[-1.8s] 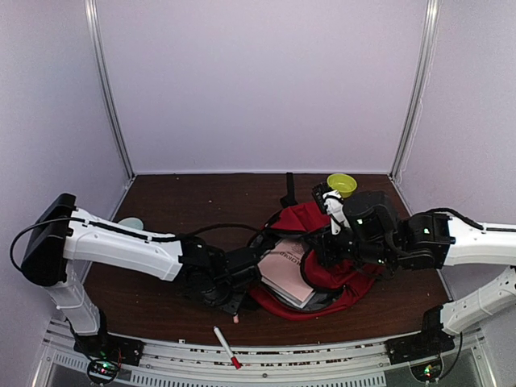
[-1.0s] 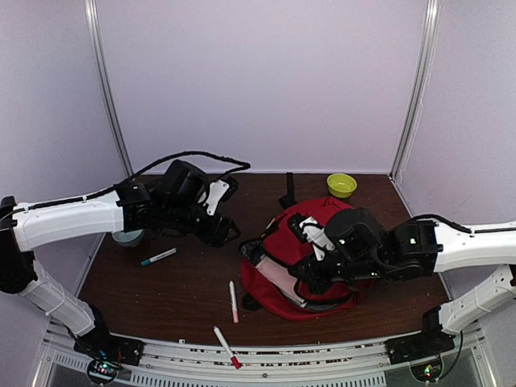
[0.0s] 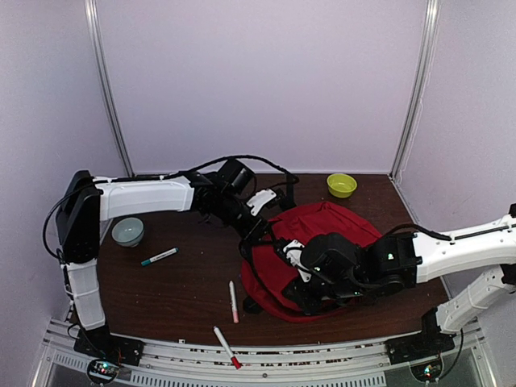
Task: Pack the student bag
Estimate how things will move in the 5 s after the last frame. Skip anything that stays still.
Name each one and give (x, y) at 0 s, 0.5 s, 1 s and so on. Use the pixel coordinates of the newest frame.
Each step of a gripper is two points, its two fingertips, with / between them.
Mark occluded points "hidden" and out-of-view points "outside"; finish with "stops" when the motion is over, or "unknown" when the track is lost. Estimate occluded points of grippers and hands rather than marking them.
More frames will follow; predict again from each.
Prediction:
robot's left gripper: (266, 234)/(274, 242) (257, 223)/(268, 241) (257, 224)/(262, 239) (255, 220)/(257, 229) (258, 222)/(259, 223) (260, 219)/(260, 220) (255, 227)/(256, 228) (263, 226)/(263, 226) stops
robot's right gripper: (283, 293)/(288, 288) (285, 291)/(290, 287) (291, 290)/(297, 286) (294, 292)/(299, 287) (299, 285)/(304, 281) (302, 248)/(320, 243) (276, 230)/(290, 230) (266, 220)/(276, 221) (260, 226)/(265, 226) (265, 217)/(270, 219) (264, 214)/(267, 216)

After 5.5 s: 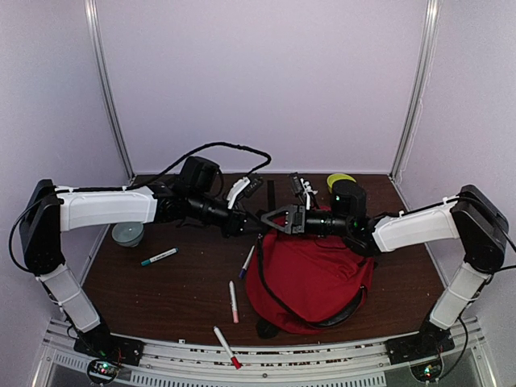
red backpack: (309, 269) (309, 270) (309, 270) (310, 272) (310, 274) (310, 274) (310, 274) (308, 273) (304, 271) (299, 269) (298, 267)
robot's left gripper: (265, 229)/(265, 229) (265, 229)/(265, 230) (243, 207)/(255, 217) (225, 228)/(243, 229) (247, 241)/(264, 238) (262, 256)/(263, 255) (255, 259)/(257, 259) (253, 256)/(254, 256) (245, 252)/(246, 252) (241, 252)/(242, 252) (243, 246)/(244, 246)
robot's right gripper: (263, 218)/(265, 220) (264, 219)/(264, 219) (264, 230)/(264, 230) (250, 243)/(250, 243) (249, 249)/(249, 249) (253, 259)/(253, 259) (260, 281)/(260, 280) (265, 295)/(265, 295) (284, 299)/(284, 299) (306, 306)/(306, 306) (306, 300)/(306, 299)

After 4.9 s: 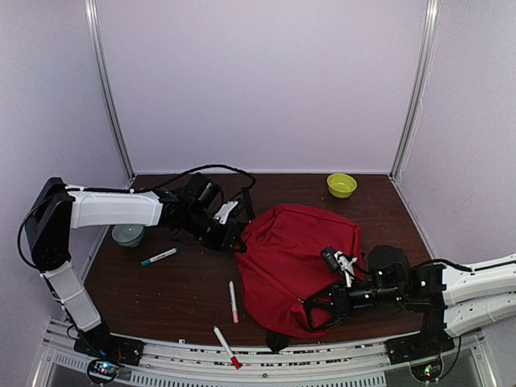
red backpack: (299, 268) (292, 254) (291, 257) (293, 258) (295, 258) (297, 259) (299, 260) (300, 260) (295, 259) (292, 259) (290, 261)
robot's left gripper: (243, 249)/(244, 249) (238, 223)/(241, 223) (207, 211)/(226, 226) (235, 229)/(245, 269) (265, 251)/(264, 287) (270, 264)/(266, 292) (280, 274)/(279, 282) (274, 280)/(273, 281) (255, 274)/(255, 275) (247, 266)/(247, 269) (233, 210)/(244, 253)
robot's right gripper: (308, 300)/(308, 300) (282, 284)/(282, 284) (279, 288)/(279, 288) (285, 287)/(285, 287) (289, 288)/(290, 288) (297, 284)/(297, 284) (303, 283)/(303, 283) (306, 286)/(306, 286) (314, 290)/(314, 290) (314, 286)/(314, 286) (300, 276)/(301, 276)

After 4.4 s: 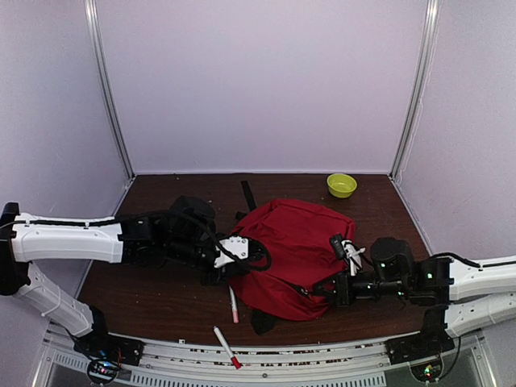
robot's left gripper: (247, 266)/(247, 269) (233, 210)/(244, 253) (246, 220)/(256, 261) (266, 256)/(268, 290) (283, 281)/(280, 305) (280, 296)/(278, 305) (281, 293)/(281, 295) (269, 285)/(269, 287) (266, 282)/(266, 283) (265, 279)/(265, 281) (271, 274)/(271, 276)
robot's right gripper: (314, 286)/(314, 286) (300, 276)/(301, 276) (301, 273)/(301, 273) (301, 276)/(301, 276) (304, 277)/(304, 277) (312, 278)/(312, 278) (319, 280)/(319, 280) (337, 282)/(337, 282) (344, 265)/(344, 266) (337, 252)/(338, 252) (342, 245)/(342, 245)

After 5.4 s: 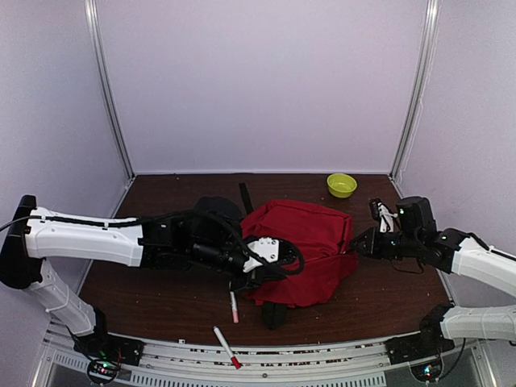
red backpack: (298, 254) (303, 256) (305, 259) (304, 264) (302, 268) (302, 270) (302, 271) (302, 272) (313, 272) (317, 261) (316, 259)
robot's left gripper: (284, 275)/(284, 277) (308, 287)/(307, 289) (310, 298)/(310, 300) (316, 314)/(315, 316) (325, 317)/(324, 323) (323, 323)/(321, 329) (315, 327)/(314, 331) (312, 326)/(311, 329) (297, 302)/(297, 303) (270, 251)/(270, 252) (265, 232)/(265, 232)
robot's right gripper: (352, 243)/(352, 243) (367, 243)/(367, 243) (366, 250)/(366, 250) (365, 250)/(365, 250) (365, 244)/(365, 244) (358, 222)/(384, 230) (335, 213)/(357, 219) (340, 229)/(340, 229) (367, 237)/(367, 238) (380, 254)/(380, 254) (367, 275)/(367, 275)

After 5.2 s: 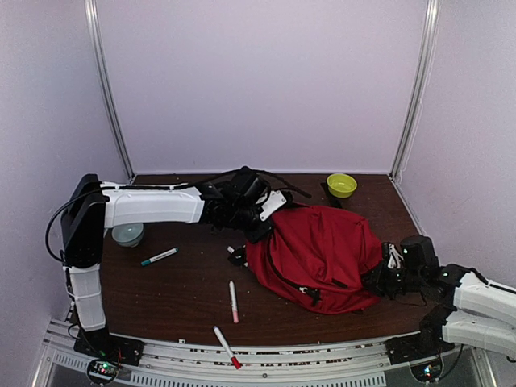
red backpack: (314, 259) (308, 256) (304, 256) stops
robot's left gripper: (267, 226)/(268, 227) (264, 212)/(265, 213) (255, 216)/(261, 223) (244, 197)/(265, 222) (261, 233)/(274, 271) (272, 264)/(275, 304) (279, 279)/(277, 313) (276, 268)/(278, 297) (274, 270)/(277, 297) stops
robot's right gripper: (356, 281)/(356, 282) (331, 286)/(331, 287) (335, 272)/(347, 277) (341, 262)/(358, 261) (335, 270)/(352, 260) (327, 276)/(343, 259) (321, 287)/(336, 266) (314, 284)/(328, 266) (305, 285)/(315, 272) (303, 285)/(309, 276) (305, 281)/(311, 274)

